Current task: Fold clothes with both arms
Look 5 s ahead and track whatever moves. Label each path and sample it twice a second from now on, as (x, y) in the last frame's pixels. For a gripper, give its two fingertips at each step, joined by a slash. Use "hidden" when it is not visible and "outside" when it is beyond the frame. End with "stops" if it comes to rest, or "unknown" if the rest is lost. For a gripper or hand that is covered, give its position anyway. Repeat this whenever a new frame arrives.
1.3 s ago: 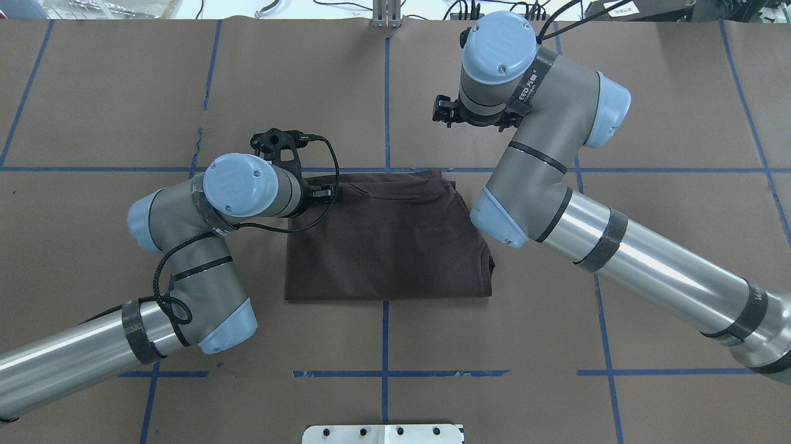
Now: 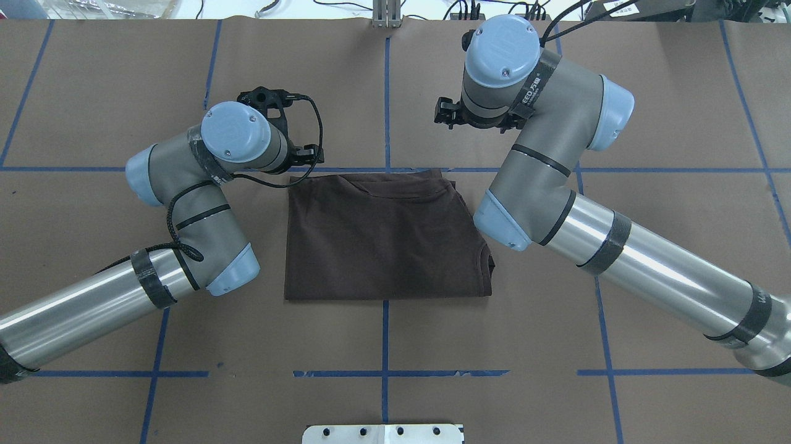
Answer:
robot's left gripper: (270, 164)/(312, 162) (280, 171)/(323, 168) (263, 182)/(305, 182) (236, 165)/(278, 172) (223, 137)/(266, 146) (133, 120)/(181, 140) outside outside outside outside outside
robot's right gripper: (453, 126)/(500, 129) (453, 126)/(500, 129) (453, 126)/(500, 130) (454, 128)/(501, 131) (462, 125)/(510, 127) (566, 118)/(622, 110) (790, 148)/outside outside outside outside outside

